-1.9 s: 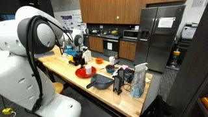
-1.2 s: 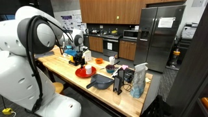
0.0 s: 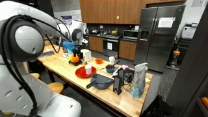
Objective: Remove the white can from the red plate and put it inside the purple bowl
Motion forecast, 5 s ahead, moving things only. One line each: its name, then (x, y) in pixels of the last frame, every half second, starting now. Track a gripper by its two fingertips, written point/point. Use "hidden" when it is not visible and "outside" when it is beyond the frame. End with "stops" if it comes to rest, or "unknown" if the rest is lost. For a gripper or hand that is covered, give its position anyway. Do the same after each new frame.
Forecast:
gripper: (80, 62)/(75, 58) (82, 64)/(77, 60) (85, 67)/(80, 64) (86, 66)/(80, 65) (86, 66)/(78, 66) (86, 65)/(77, 66) (86, 65)/(78, 65) stops

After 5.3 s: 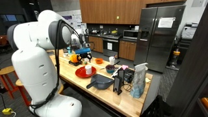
gripper: (90, 63)/(82, 64) (92, 60)/(85, 62) (92, 59)/(85, 60) (91, 60)/(84, 61) (91, 60)/(84, 61) (91, 62)/(83, 62) (91, 63)/(83, 64) (91, 64)/(83, 65) (91, 66)/(83, 66) stops

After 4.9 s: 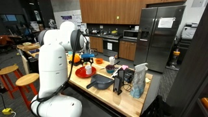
white can: (88, 70) (88, 70) (88, 70) (88, 70) (88, 70) (88, 70) (89, 70) (89, 69) (89, 69) (89, 67) (90, 65)
gripper: (91, 66)/(83, 67) (91, 66)/(84, 67) (92, 66)/(85, 67) (92, 67)/(85, 68) (92, 68)/(85, 69) (92, 68)/(85, 69) (92, 69)/(86, 70) (92, 69)/(86, 70) (92, 69)/(86, 70) (92, 67)/(86, 68) (93, 64)/(87, 66)

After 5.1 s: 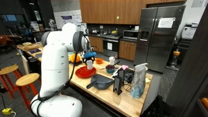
white can: (90, 65) (91, 63) (94, 61) (96, 60) (98, 59) (100, 59) (101, 60) (101, 61) (100, 61) (97, 60) (96, 60)
gripper: (93, 64)/(87, 65) (94, 62)/(88, 64) (96, 61)/(90, 62) (100, 59)/(94, 60) (102, 58)/(96, 60) (104, 59)/(98, 60) (104, 60)/(98, 60) (105, 61)/(99, 61) (104, 61)/(98, 61) (100, 60)/(93, 60) (100, 60)/(93, 60)

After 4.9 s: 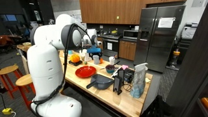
white can: (96, 60) (96, 60) (98, 60) (101, 60) (103, 60) (106, 60) (108, 61) (109, 62) (110, 63) (110, 63) (109, 64)
gripper: (100, 60)/(93, 60) (100, 60)/(93, 60) (100, 60)/(94, 61) (104, 60)/(98, 61) (107, 60)/(101, 60) (110, 60)/(103, 60) (111, 60)/(105, 60) (113, 61)/(106, 62) (113, 63)/(107, 63) stops

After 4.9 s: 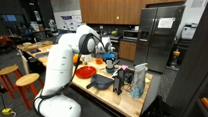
gripper: (113, 64)/(107, 64) (113, 64)/(106, 64) (113, 64)/(106, 64) (113, 64)/(106, 64) (113, 64)/(106, 64) (113, 64)/(106, 64) (112, 64)/(105, 64) (112, 63)/(105, 63) (112, 62)/(105, 62) (111, 59)/(104, 59) (109, 55)/(102, 56)

